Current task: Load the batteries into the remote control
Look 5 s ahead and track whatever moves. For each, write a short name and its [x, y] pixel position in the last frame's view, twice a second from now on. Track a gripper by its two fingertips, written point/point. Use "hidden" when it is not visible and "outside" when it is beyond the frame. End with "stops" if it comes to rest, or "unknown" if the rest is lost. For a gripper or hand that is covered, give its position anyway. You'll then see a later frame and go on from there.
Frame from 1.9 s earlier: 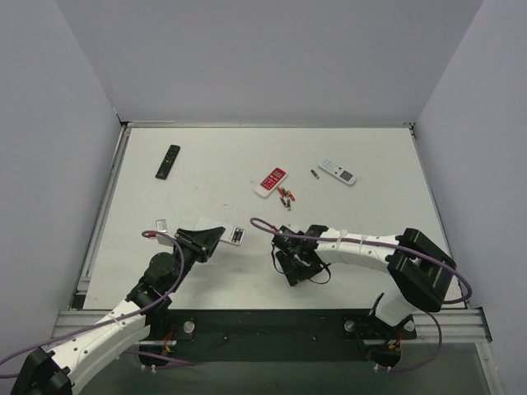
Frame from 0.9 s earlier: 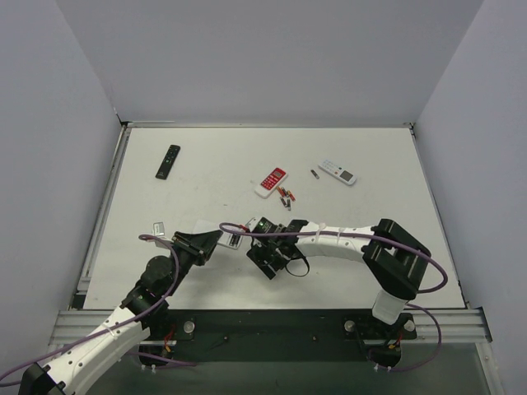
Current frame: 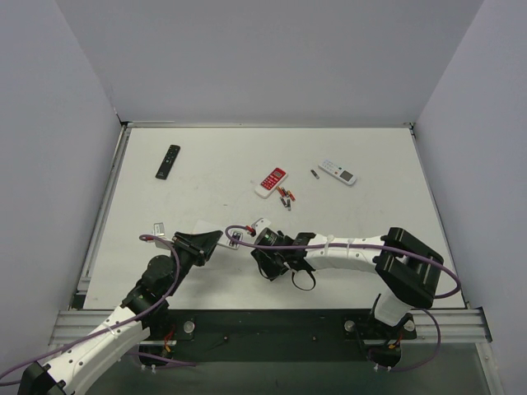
robot's right gripper: [270, 271]/[280, 262] [270, 271]/[279, 263] [270, 269]/[279, 262] [281, 271]/[290, 263] [273, 251]/[280, 241] [260, 246]/[266, 234] [251, 250]/[255, 238] [246, 250]/[250, 237] stops

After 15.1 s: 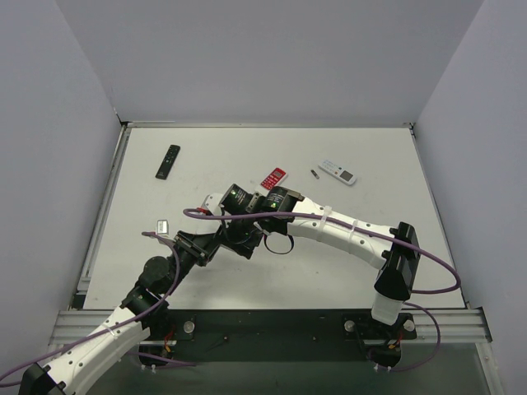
white remote control: [222, 235] [221, 235] [221, 235] [223, 237] [229, 242] stops
robot's left gripper: [225, 235]/[225, 232] [224, 234]/[224, 231] [224, 235]/[224, 232] [225, 236]/[225, 233] [231, 244]/[232, 241] [234, 244]/[235, 241] stops
robot's right gripper: [240, 251]/[246, 236] [238, 253]/[247, 232] [239, 253]/[251, 225] [252, 262]/[257, 239] [249, 264]/[247, 249] [254, 266]/[251, 251] [253, 265]/[250, 251] [251, 263]/[249, 253] [247, 261]/[246, 254] stops

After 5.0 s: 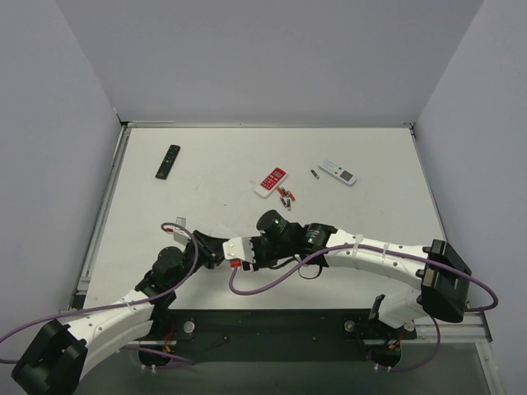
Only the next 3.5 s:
white remote control: [232, 243] [233, 244] [235, 240] [225, 235] [223, 223] stops
white battery cover: hidden [245, 253] [245, 250] [235, 243] [233, 230] [230, 233] stops
robot's left gripper: [238, 243]/[238, 240] [237, 241]/[238, 239] [236, 239]/[238, 237] [226, 230]/[229, 226] [218, 227]/[227, 215] [182, 236]/[201, 220] [138, 212]/[163, 199] [115, 222]/[143, 211]
robot's right gripper: [247, 260]/[246, 255] [248, 254]/[249, 239] [265, 233]/[285, 212] [279, 232]/[303, 221] [289, 231]/[313, 221] [307, 223]/[334, 218] [343, 215]/[375, 217] [368, 211]/[403, 217]

